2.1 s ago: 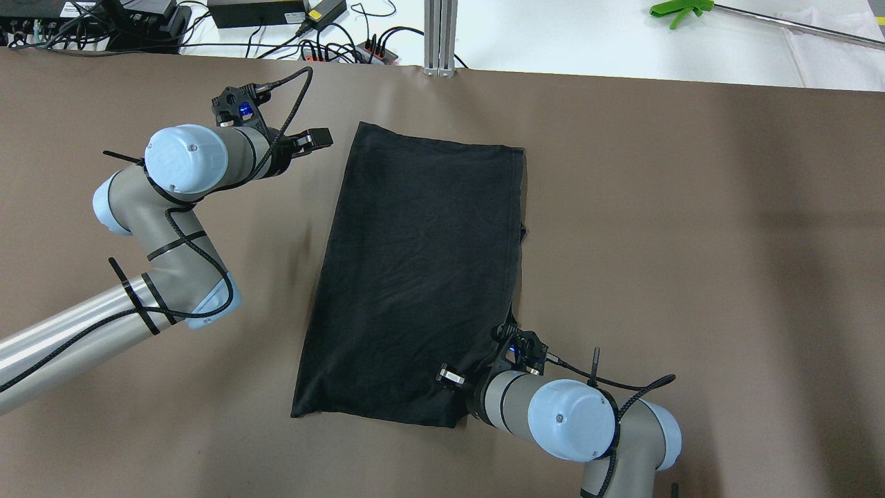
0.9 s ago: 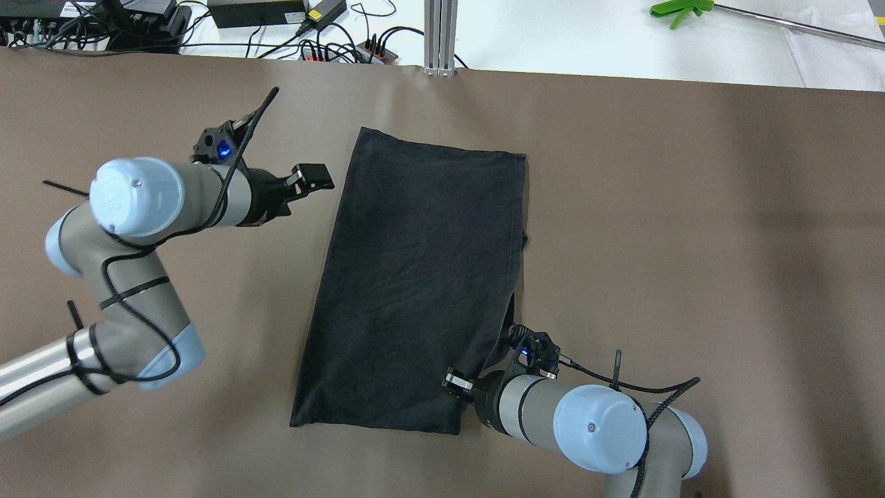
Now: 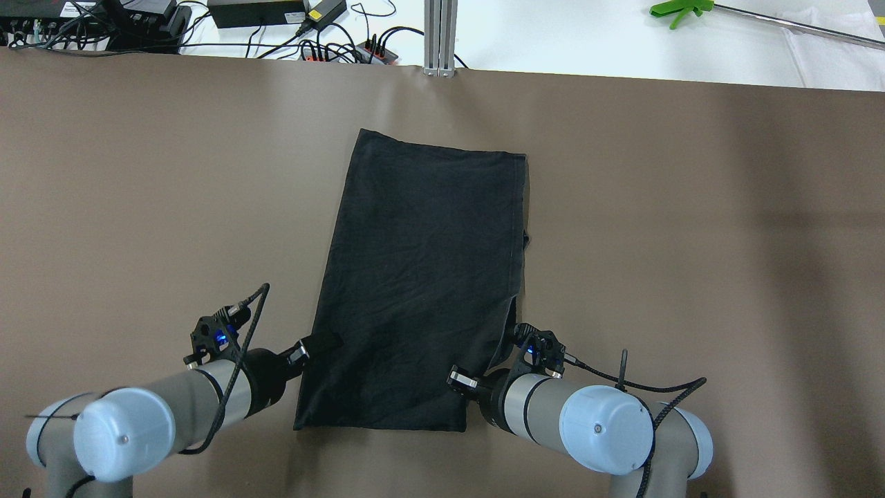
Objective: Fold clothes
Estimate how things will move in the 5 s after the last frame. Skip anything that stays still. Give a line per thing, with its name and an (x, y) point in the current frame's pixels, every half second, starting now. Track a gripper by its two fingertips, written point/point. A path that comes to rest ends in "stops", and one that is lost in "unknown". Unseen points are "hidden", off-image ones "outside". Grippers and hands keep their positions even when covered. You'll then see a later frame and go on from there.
black garment: (418, 285) (418, 285) (418, 285) (418, 285) (418, 296) (419, 320) (420, 344) (427, 322) (433, 298) (434, 291) (435, 286)
robot's left gripper: (302, 364)/(340, 337) (301, 411)/(342, 388) (292, 417)/(332, 395) (290, 420)/(330, 399) (309, 418)/(322, 411) (312, 416)/(313, 416) (307, 424)/(309, 423) (310, 385)/(312, 384) (331, 301)/(333, 300) (326, 252)/(328, 251) (358, 235)/(359, 234)
robot's right gripper: (456, 383)/(459, 384) (457, 382)/(460, 383) (457, 382)/(460, 383) (457, 381)/(460, 382) (456, 381)/(459, 383) (453, 384)/(457, 386) (443, 434)/(446, 436) (449, 417)/(452, 419) (458, 358)/(461, 360) (470, 313)/(473, 315) (481, 292)/(484, 294)

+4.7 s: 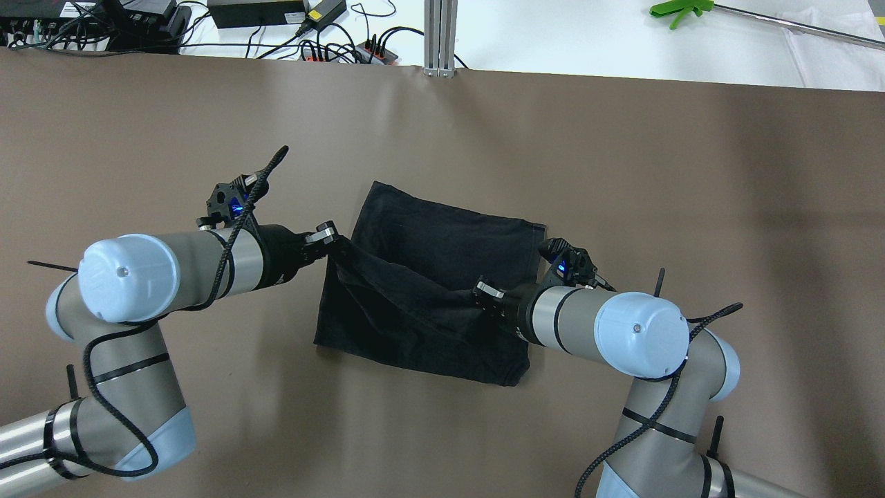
robot's left gripper: (342, 243)/(343, 242) (360, 231)/(361, 230) (356, 227)/(358, 226) (351, 228)/(359, 223) (330, 232)/(366, 210) (309, 220)/(350, 196) (274, 210)/(314, 185) (236, 208)/(278, 186) (232, 206)/(273, 184) (232, 206)/(273, 185) (224, 204)/(266, 182)
robot's right gripper: (477, 301)/(479, 303) (483, 290)/(486, 292) (487, 286)/(490, 288) (484, 276)/(495, 285) (475, 259)/(511, 288) (462, 260)/(499, 289) (449, 267)/(488, 291) (445, 261)/(484, 283) (485, 232)/(522, 251) (531, 191)/(569, 208) (580, 163)/(620, 178)

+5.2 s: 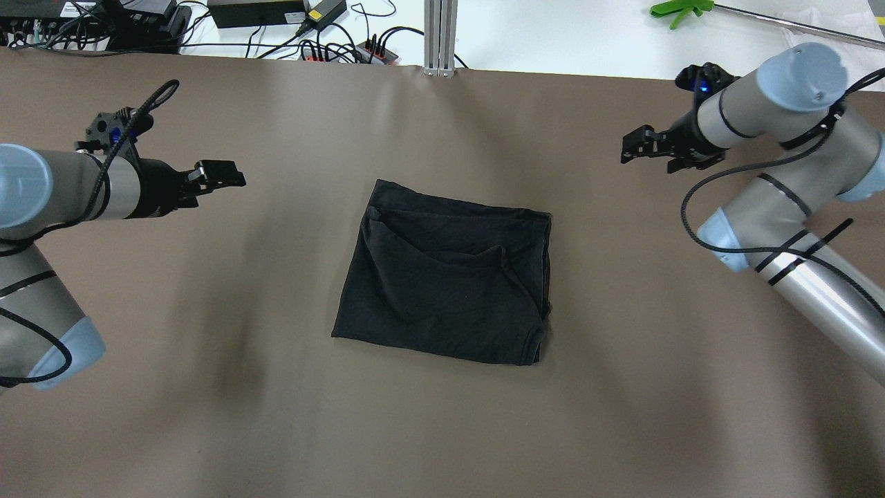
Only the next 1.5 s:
robot's left gripper: (201, 199)/(244, 180) (60, 177)/(115, 168) outside outside
robot's right gripper: (623, 159)/(665, 169) (732, 182)/(779, 172) (836, 209)/outside outside

